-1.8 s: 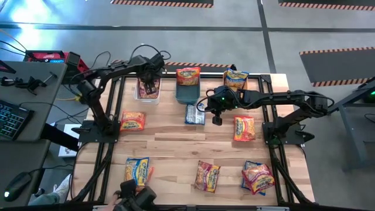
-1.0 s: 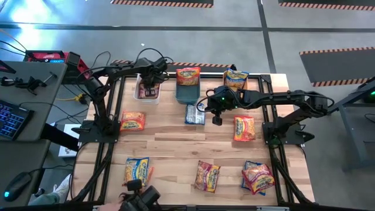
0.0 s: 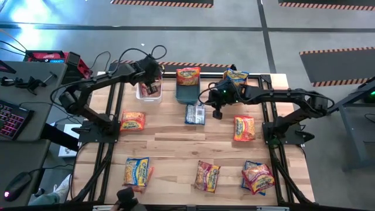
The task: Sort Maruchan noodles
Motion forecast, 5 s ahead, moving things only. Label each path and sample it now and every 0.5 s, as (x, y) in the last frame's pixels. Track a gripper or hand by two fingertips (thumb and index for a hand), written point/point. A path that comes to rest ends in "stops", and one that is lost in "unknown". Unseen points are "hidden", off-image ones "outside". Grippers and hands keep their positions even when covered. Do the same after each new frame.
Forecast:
hand on the left: (121, 210)/(117, 205) (122, 209)/(117, 202) (122, 208)/(118, 200) (122, 209)/(117, 200) (120, 206)/(116, 197) (118, 202)/(117, 189) outside outside outside (122, 205)/(120, 193) (122, 206)/(120, 194)
robot's left gripper: (151, 77)/(152, 78) (147, 78)/(150, 85) (148, 82)/(148, 83) (152, 76)/(152, 76) (149, 78)/(151, 83) (148, 81)/(149, 86) (150, 80)/(150, 80) (158, 78)/(158, 78) (153, 79)/(154, 81) (148, 81)/(150, 88) (149, 85)/(149, 86)
robot's right gripper: (205, 103)/(205, 103) (204, 102)/(204, 102) (205, 103)/(205, 103) (197, 104)/(197, 104) (195, 105)/(195, 105) (196, 106)/(196, 106) (196, 106)/(196, 106) (193, 102)/(193, 102) (192, 103)/(192, 103) stops

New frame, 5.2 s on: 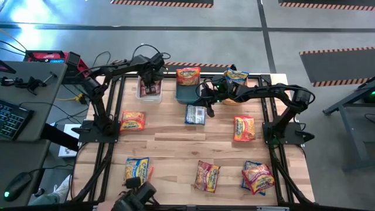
maroon ramen packet: (150, 87) (152, 84) (158, 86) (164, 88) (167, 89) (168, 90) (167, 92) (167, 91) (167, 89) (168, 88) (168, 81)
robot's left gripper: (150, 83)/(150, 83) (155, 83)/(155, 83) (157, 82)/(157, 82) (163, 87)/(163, 87) (167, 87)/(167, 87) (167, 86)/(167, 86) (160, 83)/(162, 89) (161, 83)/(163, 94) (162, 82)/(164, 93) (164, 85)/(164, 90) (157, 81)/(157, 85)
robot's right gripper: (193, 105)/(193, 105) (192, 103)/(192, 103) (179, 97)/(179, 92) (172, 93)/(172, 85) (170, 94)/(170, 86) (170, 93)/(169, 89) (171, 95)/(170, 91) (167, 93)/(167, 88) (167, 92)/(166, 88) (167, 89)/(167, 85) (176, 79)/(177, 70)

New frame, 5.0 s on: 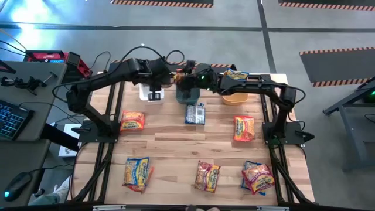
maroon ramen packet: (169, 81) (154, 79) (152, 79) (152, 81) stops
hand on the left: outside (123, 210)/(118, 204) (123, 208)/(119, 198) (124, 205)/(122, 195) (121, 205)/(120, 194) (123, 199)/(119, 189) (127, 195)/(121, 188) (128, 196)/(122, 189) (128, 196)/(122, 190) outside outside
hand on the right: outside (227, 210)/(230, 203) (238, 210)/(243, 208) (238, 210)/(243, 208) (238, 210)/(242, 208) (238, 210)/(242, 208) (238, 210)/(242, 208) (237, 210)/(241, 208) (237, 210)/(240, 209) outside outside
robot's left gripper: (159, 81)/(159, 85) (152, 75)/(153, 79) (151, 79)/(151, 83) (152, 81)/(152, 85) (151, 82)/(151, 86) (151, 77)/(152, 83) (152, 76)/(152, 83) (150, 74)/(151, 81) (151, 73)/(151, 81) (147, 66)/(148, 75) (155, 71)/(157, 76)
robot's right gripper: (174, 80)/(175, 71) (199, 63)/(199, 63) (206, 67)/(206, 67) (206, 67)/(206, 67) (205, 68)/(205, 68) stops

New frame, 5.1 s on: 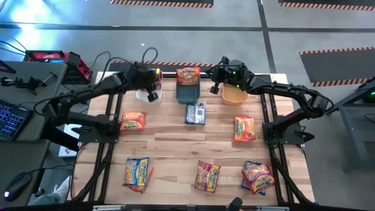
blue ramen packet: (137, 171) (137, 171) (137, 171) (137, 171) (137, 171) (136, 171) (135, 173) (137, 170) (155, 154) (164, 142) (173, 130)
orange ramen packet: (138, 178) (138, 178) (138, 178) (138, 178) (138, 178) (138, 178) (137, 179) (139, 177) (157, 167) (168, 161) (178, 155)
robot's left gripper: (159, 82)/(160, 84) (167, 95)/(167, 95) (170, 108)/(170, 108) (167, 132)/(167, 133) (149, 148)/(151, 154) (148, 156)/(150, 164) (145, 161)/(146, 165) (147, 162)/(147, 162) (170, 139)/(170, 139) (183, 125)/(183, 125) (184, 123)/(184, 123)
robot's right gripper: (205, 72)/(205, 72) (203, 86)/(203, 86) (204, 110)/(204, 110) (206, 120)/(206, 120) (207, 127)/(207, 127) (207, 133)/(207, 133) (207, 132)/(207, 132) (207, 130)/(207, 130) (206, 127)/(206, 127) (197, 131)/(199, 122) (181, 132)/(184, 122)

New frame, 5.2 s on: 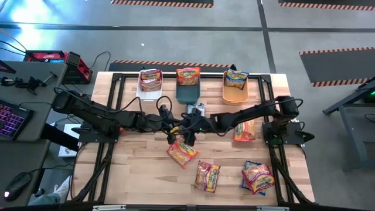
blue ramen packet: (177, 125) (178, 124) (189, 116) (221, 92) (234, 83) (236, 83) (236, 84) stops
robot's left gripper: (184, 123)/(184, 123) (182, 119)/(182, 120) (176, 121)/(178, 124) (173, 121)/(174, 124) stops
robot's right gripper: (178, 132)/(181, 121) (181, 126)/(182, 123) (191, 118)/(192, 115) (228, 94)/(228, 90) (238, 85)/(238, 82) (236, 85)/(236, 82) (236, 86)/(236, 83) (238, 86)/(238, 81) (238, 84)/(239, 77) (239, 84)/(240, 79) (239, 81)/(242, 74)

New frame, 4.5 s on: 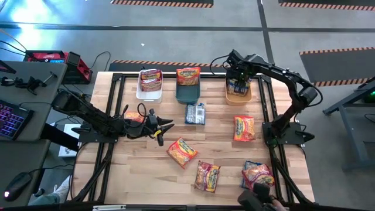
hand on the right: (269, 206)/(273, 200) (273, 203)/(275, 194) (277, 204)/(280, 195) (278, 205)/(280, 196) (276, 207)/(279, 199) (270, 204)/(272, 197) (268, 198)/(270, 191) (268, 199)/(270, 192) (267, 205)/(270, 199) outside outside
robot's left gripper: (173, 122)/(174, 125) (173, 122)/(174, 125) (173, 122)/(174, 125) (174, 123)/(174, 126) (174, 123)/(174, 126) (174, 124)/(174, 127) (174, 124)/(174, 127) (174, 124)/(174, 127) (174, 123)/(174, 126) (178, 115)/(178, 116) (179, 106)/(179, 106)
robot's right gripper: (239, 84)/(240, 79) (239, 81)/(242, 74) (241, 82)/(244, 75) (240, 83)/(241, 79) (240, 80)/(240, 80) (237, 83)/(239, 79) (236, 83)/(238, 77) (235, 85)/(237, 80) (236, 83)/(236, 83) (232, 85)/(232, 85) (238, 111)/(238, 111)

